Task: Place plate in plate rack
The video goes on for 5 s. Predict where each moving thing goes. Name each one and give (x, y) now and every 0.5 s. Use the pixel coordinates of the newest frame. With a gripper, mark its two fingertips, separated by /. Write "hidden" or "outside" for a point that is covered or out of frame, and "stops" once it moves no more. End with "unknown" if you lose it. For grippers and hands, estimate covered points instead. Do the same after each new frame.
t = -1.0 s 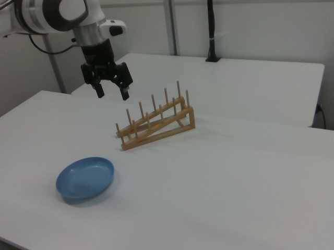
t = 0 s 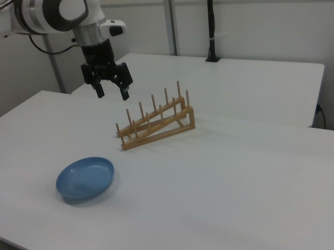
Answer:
blue plate: (85, 178) (85, 178) (85, 178) (85, 178) (84, 179) (82, 182) (90, 160) (101, 132) (115, 115) (130, 98) (145, 81)
gripper: (126, 99)/(103, 97) (127, 99)/(103, 98) (132, 116)/(105, 117) (137, 150)/(112, 152) (123, 170)/(107, 171) (113, 180)/(107, 180) (114, 171)/(112, 171) (125, 125)/(123, 125) (149, 85)/(148, 85) (161, 67)/(160, 67) (157, 77)/(156, 77)

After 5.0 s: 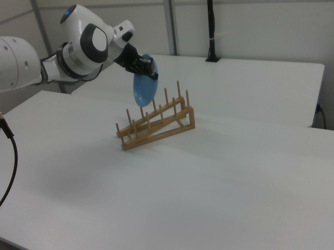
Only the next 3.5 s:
blue plate: (146, 81) (148, 83) (151, 87) (154, 92) (153, 97) (152, 101) stops
gripper: (157, 77)/(156, 77) (159, 80)/(158, 80) (162, 81)/(161, 81) (165, 85)/(164, 85) (159, 86)/(157, 87) (160, 84)/(150, 87) (152, 83)/(137, 82) (123, 93)/(103, 91)

